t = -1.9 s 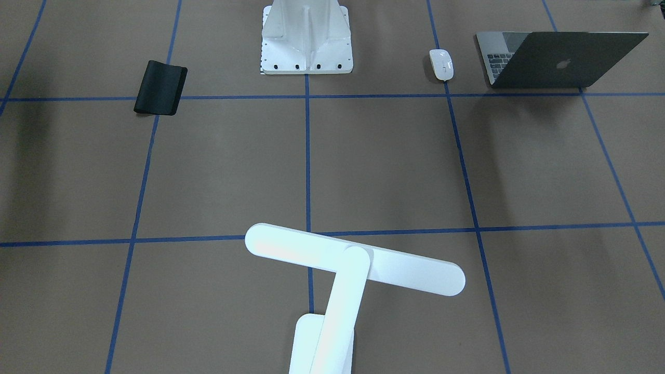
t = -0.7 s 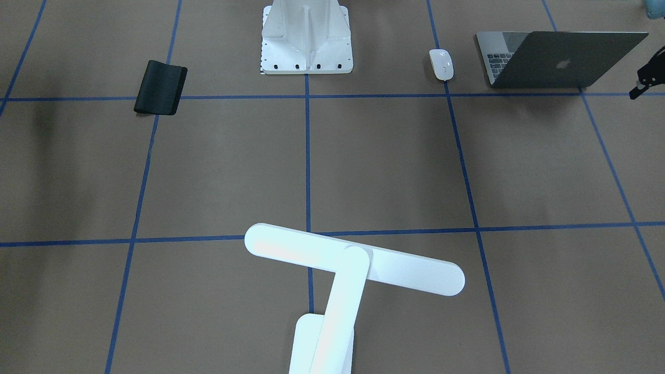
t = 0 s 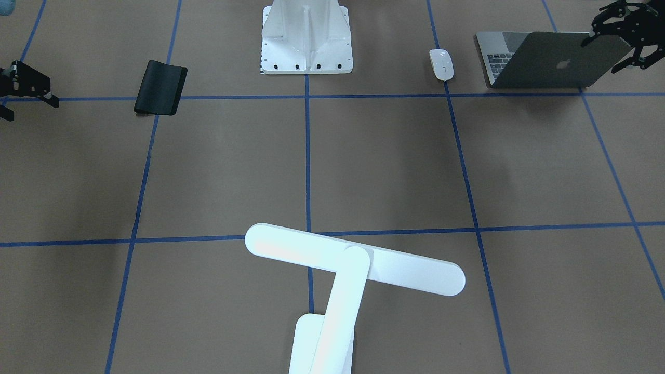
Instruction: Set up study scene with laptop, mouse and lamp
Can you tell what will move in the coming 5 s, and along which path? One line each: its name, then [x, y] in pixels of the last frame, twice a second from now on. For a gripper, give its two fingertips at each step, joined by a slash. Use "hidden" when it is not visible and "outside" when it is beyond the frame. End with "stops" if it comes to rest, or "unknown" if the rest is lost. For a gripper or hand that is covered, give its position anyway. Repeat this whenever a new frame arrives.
robot's left gripper: [613, 71]/[585, 46] [588, 45]/[566, 16] [577, 49]/[559, 19] [567, 51]/[552, 20] [567, 56]/[555, 27] [563, 52]/[557, 31] [563, 50]/[558, 34] [563, 47]/[560, 39] [567, 45]/[566, 43] [572, 45]/[572, 44] [578, 54]/[578, 53]
robot's right gripper: [55, 104]/[14, 116] [74, 102]/[34, 116] [76, 102]/[36, 116] [74, 104]/[33, 117] [72, 105]/[31, 118] [72, 104]/[30, 118] [71, 105]/[29, 118] [70, 105]/[28, 119] [70, 106]/[28, 119] [71, 107]/[29, 120] [65, 113]/[22, 126]

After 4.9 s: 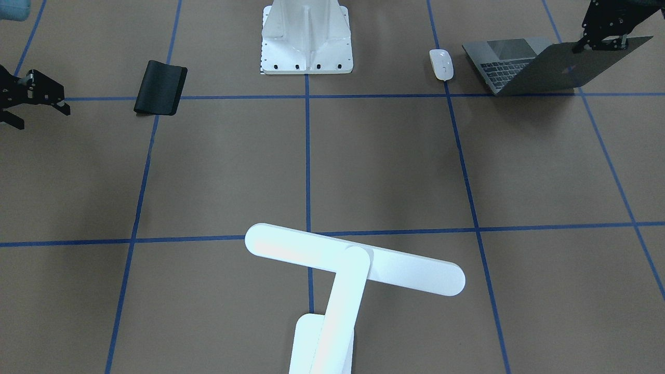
grey open laptop: [548, 65] [547, 85] [547, 104] [539, 128] [525, 157] [505, 176] [477, 182] [450, 189] [431, 193] [426, 195] [424, 196]
robot's left gripper: [576, 51]/[576, 49] [582, 63]/[581, 62] [583, 81]/[582, 79] [571, 113]/[570, 111] [542, 142]/[541, 140] [501, 157]/[500, 155] [454, 161]/[454, 159] [433, 177]/[432, 174] [417, 186]/[417, 183] [407, 187]/[406, 185] [406, 191]/[405, 182]
robot's right gripper: [67, 112]/[25, 125] [61, 115]/[19, 127] [60, 118]/[18, 130] [59, 118]/[17, 130] [62, 118]/[20, 131] [55, 125]/[12, 138] [46, 128]/[1, 140] stops

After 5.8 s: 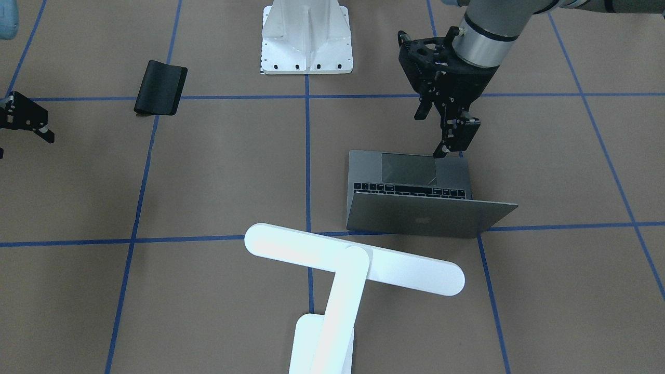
robot's left gripper: [437, 155]/[420, 120] [490, 105]/[459, 78] [519, 85]/[484, 74] [493, 66]/[463, 67] [481, 51]/[452, 56] [467, 47]/[438, 51] [461, 51]/[432, 51] [465, 58]/[435, 55] stops
robot's right gripper: [51, 139]/[4, 154] [56, 130]/[13, 144] [113, 104]/[72, 114] [170, 80]/[132, 86] [188, 64]/[151, 73] [193, 62]/[156, 72] [176, 73]/[139, 79] [171, 82]/[138, 89] [161, 78]/[132, 88] [157, 85]/[129, 94] [160, 85]/[133, 93]

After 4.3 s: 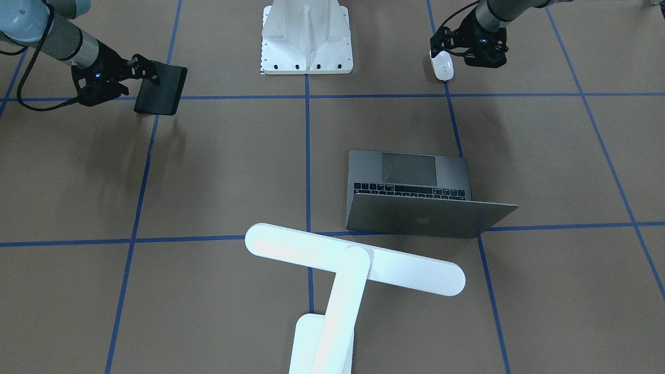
robot's right gripper: [158, 83]/[129, 92] [159, 85]/[131, 94] [162, 84]/[134, 92] [159, 85]/[138, 91] [156, 88]/[134, 93] [160, 90]/[139, 95] [161, 92]/[142, 97] [159, 93]/[141, 98] [158, 93]/[141, 98] [154, 94]/[145, 97] [148, 97]/[147, 98]

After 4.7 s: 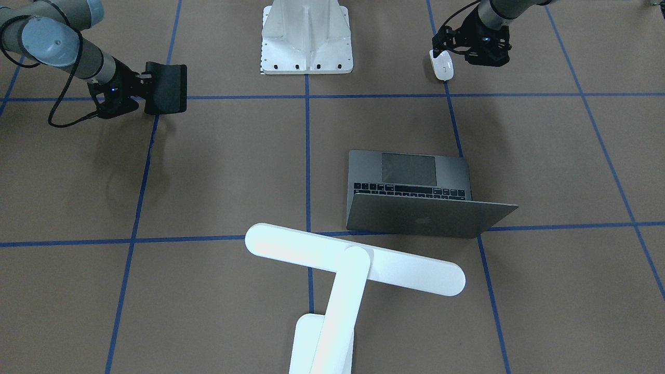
black mouse pad: [166, 88] [160, 99] [154, 110] [166, 118] [191, 125] [216, 132] [234, 158] [251, 187] stops
robot's left gripper: [465, 57]/[436, 55] [465, 56]/[436, 53] [465, 53]/[436, 50] [467, 54]/[438, 51] [467, 61]/[437, 58] [478, 76]/[447, 74] [481, 80]/[450, 79] [484, 85]/[454, 83] [490, 82]/[461, 81] [478, 69]/[450, 70] [464, 55]/[436, 56]
robot's right gripper: [150, 96]/[147, 97] [146, 99]/[145, 99] [139, 105]/[138, 105] [155, 120]/[154, 121] [177, 117]/[176, 118] [205, 123]/[204, 124] [220, 120]/[218, 121] [237, 117]/[211, 122] [242, 115]/[191, 127] [235, 111]/[187, 126] [230, 103]/[183, 119]

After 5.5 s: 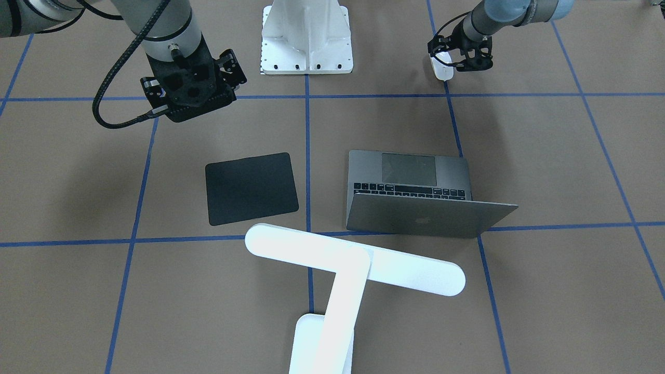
white computer mouse: [442, 64] [442, 64] [442, 64] [442, 64] [442, 64] [442, 64] [441, 65] [437, 76] [427, 89] [389, 111] [351, 133]
robot's left gripper: [460, 52]/[433, 53] [454, 56]/[426, 57] [456, 60]/[429, 60] [455, 61]/[430, 61] [453, 62]/[430, 62] [451, 62]/[431, 62] [450, 63]/[431, 63] [449, 71]/[430, 71] [439, 88]/[420, 84] [405, 110]/[384, 106] [362, 129]/[338, 126]
robot's right gripper: [231, 98]/[184, 115] [232, 96]/[186, 113] [233, 95]/[187, 113] [234, 95]/[188, 113] [234, 96]/[188, 113] [234, 96]/[188, 113] [233, 95]/[187, 113] [227, 96]/[179, 113] [206, 103]/[155, 118] [173, 119]/[120, 133] [144, 131]/[88, 142]

